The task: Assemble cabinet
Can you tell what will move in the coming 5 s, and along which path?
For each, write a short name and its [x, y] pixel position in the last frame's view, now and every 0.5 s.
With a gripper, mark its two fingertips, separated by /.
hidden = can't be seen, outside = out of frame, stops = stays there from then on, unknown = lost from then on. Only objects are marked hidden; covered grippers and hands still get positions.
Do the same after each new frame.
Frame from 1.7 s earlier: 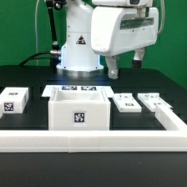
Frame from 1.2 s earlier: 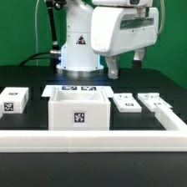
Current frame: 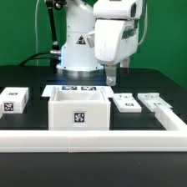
white cabinet body: [79, 109] [79, 109] [79, 109] [79, 109] [79, 109] [79, 109] [79, 109] [80, 108] [80, 109] [92, 112] [117, 117]
gripper: [113, 83]/[122, 76] [103, 86]/[104, 77] [100, 89]/[97, 78] [91, 90]/[87, 79] [91, 92]/[88, 81] [90, 103]/[87, 91] [89, 101]/[87, 93] [88, 98]/[88, 97] [88, 97]/[88, 97] [95, 103]/[95, 102] [124, 106]/[123, 106]

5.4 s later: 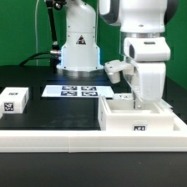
white cabinet body: [134, 120] [139, 119] stops
white cabinet door with handle: [154, 102] [154, 102] [154, 102] [154, 102] [154, 102] [154, 102] [154, 102] [157, 102] [159, 102] stops
gripper: [139, 108]/[138, 108] [144, 107]/[143, 106] [145, 111]/[141, 103] [147, 113]/[139, 99] [146, 91]/[140, 81] [160, 89]/[153, 82] [156, 96]/[150, 87] [155, 107]/[149, 98] [154, 98]/[148, 90] [156, 95]/[151, 87] [169, 96]/[164, 89]

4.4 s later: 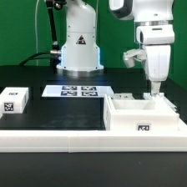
white cabinet door with handle: [159, 102] [159, 102] [159, 102] [159, 102] [160, 102] [159, 101] [155, 92] [149, 90] [143, 91] stops
gripper: [155, 95]/[150, 87] [169, 94]/[163, 87] [166, 101]/[161, 93] [163, 102]/[160, 97] [162, 99]/[161, 99] [162, 99]/[161, 99] [157, 86]/[157, 86] [150, 88]/[150, 87] [144, 88]/[143, 88] stops

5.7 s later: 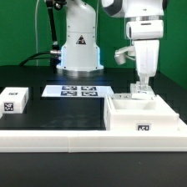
white cabinet door with handle: [143, 91] [141, 92] [140, 92] [138, 92] [136, 91] [137, 91] [138, 90] [138, 90] [139, 90] [138, 90] [138, 91]
gripper: [144, 89]/[144, 88] [143, 89]/[143, 88] [142, 89]/[141, 88] [140, 89]/[140, 88] [139, 89]/[138, 88] [139, 88]/[139, 87] [140, 88]/[139, 87] [139, 88]/[139, 87] [141, 87]/[140, 86] [140, 88]/[140, 87] [140, 88]/[139, 87]

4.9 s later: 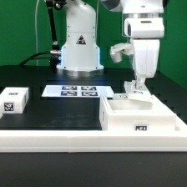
white cabinet door with handle: [138, 91] [138, 91] [140, 97] [142, 100] [144, 103] [146, 105] stops
gripper: [140, 88]/[140, 87] [140, 89]/[139, 88] [141, 93]/[141, 92] [141, 93]/[141, 92] [143, 97]/[143, 96] [148, 103]/[147, 102] [149, 104]/[147, 100] [150, 107]/[145, 97] [147, 96]/[142, 87] [143, 78]/[141, 72] [141, 81]/[139, 74]

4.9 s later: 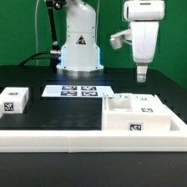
white cabinet door with handle: [127, 103] [127, 103] [127, 103] [127, 103] [127, 103] [127, 103] [126, 102] [126, 101] [123, 95] [118, 89] [116, 87]
gripper: [142, 80]/[140, 74] [137, 86]/[131, 77] [136, 87]/[130, 78] [134, 95]/[128, 86] [129, 101]/[124, 91] [128, 102]/[124, 93] [127, 99]/[125, 96] [126, 98]/[126, 97] [125, 91]/[124, 90] [119, 85]/[119, 84] [116, 83]/[116, 82]

